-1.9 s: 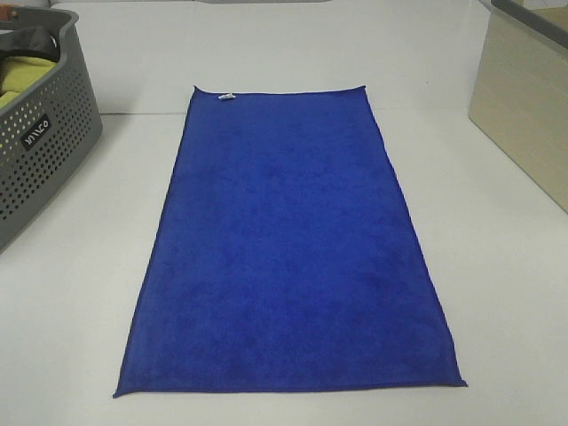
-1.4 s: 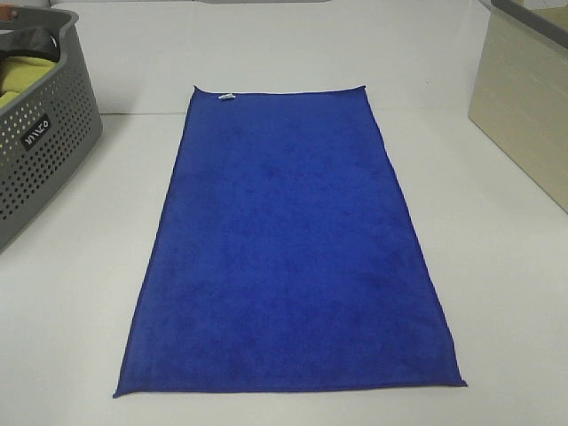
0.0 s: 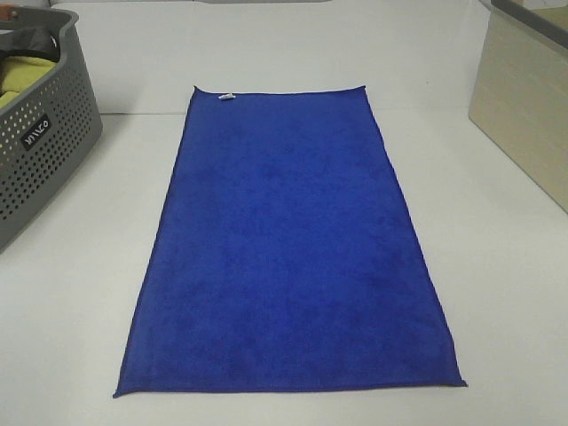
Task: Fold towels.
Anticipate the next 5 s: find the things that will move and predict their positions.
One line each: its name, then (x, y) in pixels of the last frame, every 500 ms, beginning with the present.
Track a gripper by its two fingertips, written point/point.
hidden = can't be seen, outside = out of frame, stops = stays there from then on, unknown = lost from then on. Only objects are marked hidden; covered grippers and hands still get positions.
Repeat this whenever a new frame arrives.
left gripper: outside outside outside outside outside (99, 259)/(56, 281) (118, 289)/(75, 312) (137, 312)/(91, 332) (147, 317)/(102, 337) (170, 312)/(131, 333) (186, 320)/(157, 334)
right gripper: outside outside outside outside outside (488, 234)/(561, 254) (447, 262)/(511, 283) (438, 287)/(498, 310) (433, 308)/(491, 333) (412, 303)/(459, 331) (395, 312)/(430, 329)

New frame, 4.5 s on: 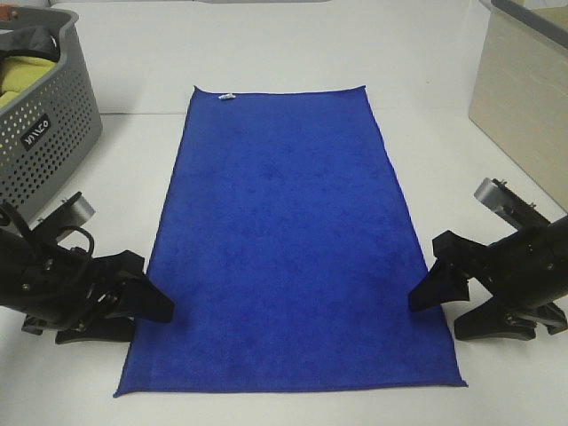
blue towel: (286, 247) (286, 247) (286, 251) (285, 269) (285, 274) (285, 221) (285, 185) (285, 158) (284, 161) (285, 166) (285, 167)
left gripper: (172, 311)/(133, 333) (184, 320)/(157, 334) (161, 330)/(158, 337) (142, 356)/(138, 364) (129, 365)/(125, 373) (147, 245)/(145, 253) (185, 143)/(182, 149) (196, 87)/(193, 93) (189, 104)/(186, 110) (200, 106)/(189, 112) (225, 109)/(192, 117)
right gripper: (410, 303)/(456, 330) (396, 313)/(429, 329) (418, 324)/(422, 330) (433, 352)/(437, 359) (443, 359)/(447, 367) (427, 236)/(431, 244) (396, 131)/(400, 137) (378, 83)/(382, 89) (372, 104)/(376, 109) (366, 107)/(382, 113) (358, 122)/(402, 132)

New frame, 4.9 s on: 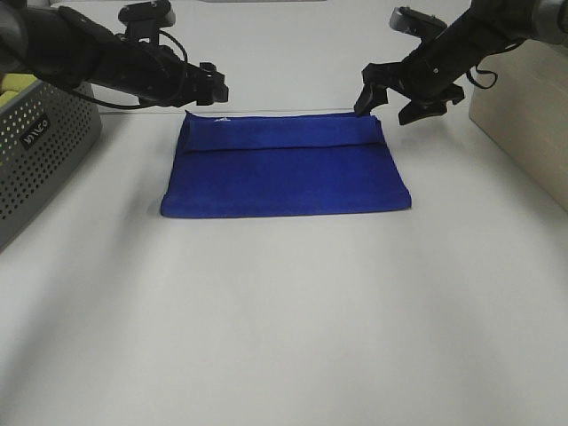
blue towel: (285, 167) (285, 167) (285, 167) (285, 167) (286, 167) (287, 167) (287, 206) (284, 203) (283, 179) stops
left gripper: (224, 94)/(197, 101) (215, 141)/(169, 149) (191, 169)/(141, 178) (190, 189)/(145, 198) (192, 190)/(167, 196) (194, 192)/(188, 195) (175, 237)/(170, 240) (167, 222)/(163, 226) (175, 157)/(170, 160) (182, 153)/(178, 158) (187, 162)/(177, 167)
right gripper: (357, 112)/(401, 121) (371, 143)/(414, 157) (393, 156)/(436, 172) (393, 166)/(430, 178) (387, 176)/(408, 184) (380, 187)/(387, 189) (397, 229)/(402, 230) (400, 217)/(405, 221) (391, 160)/(395, 164) (382, 153)/(387, 156) (377, 153)/(387, 159)

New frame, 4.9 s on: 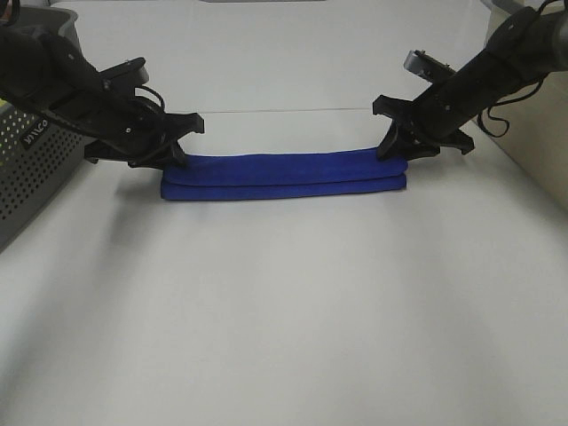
blue towel: (283, 176) (283, 176) (283, 176) (283, 176) (277, 176) (232, 171) (235, 164) (263, 176) (267, 176) stops
left gripper: (186, 162)/(182, 167) (193, 156)/(147, 170) (195, 161)/(148, 180) (203, 169)/(164, 186) (188, 172)/(175, 178) (150, 137)/(137, 139) (198, 103)/(181, 103) (277, 142)/(259, 149) (305, 107)/(275, 128) (283, 50)/(247, 77) (233, 5)/(198, 32)
right gripper: (378, 155)/(383, 159) (367, 140)/(411, 157) (382, 154)/(429, 169) (384, 154)/(432, 168) (383, 155)/(432, 167) (382, 155)/(432, 168) (382, 157)/(432, 171) (382, 156)/(432, 170) (375, 136)/(423, 156) (312, 109)/(357, 138) (243, 99)/(285, 134)

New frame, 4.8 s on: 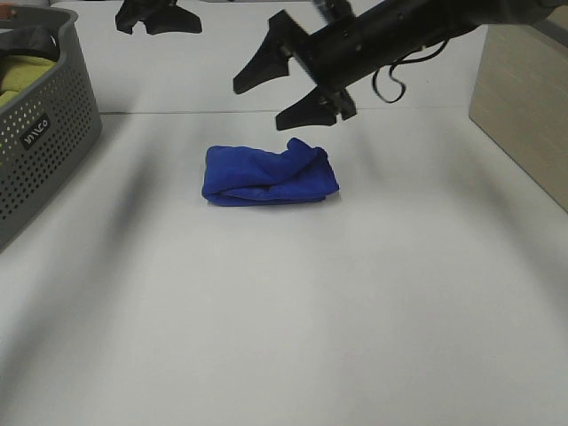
left gripper: (234, 0)/(200, 28) (230, 13)/(195, 39) (226, 20)/(190, 44) (204, 15)/(164, 33) (169, 0)/(122, 9) outside outside outside outside outside outside
right gripper: (235, 87)/(278, 124) (256, 116)/(296, 149) (286, 133)/(328, 156) (324, 129)/(373, 143) (380, 79)/(441, 89) (455, 62)/(514, 73) (530, 120)/(566, 138) outside outside outside outside

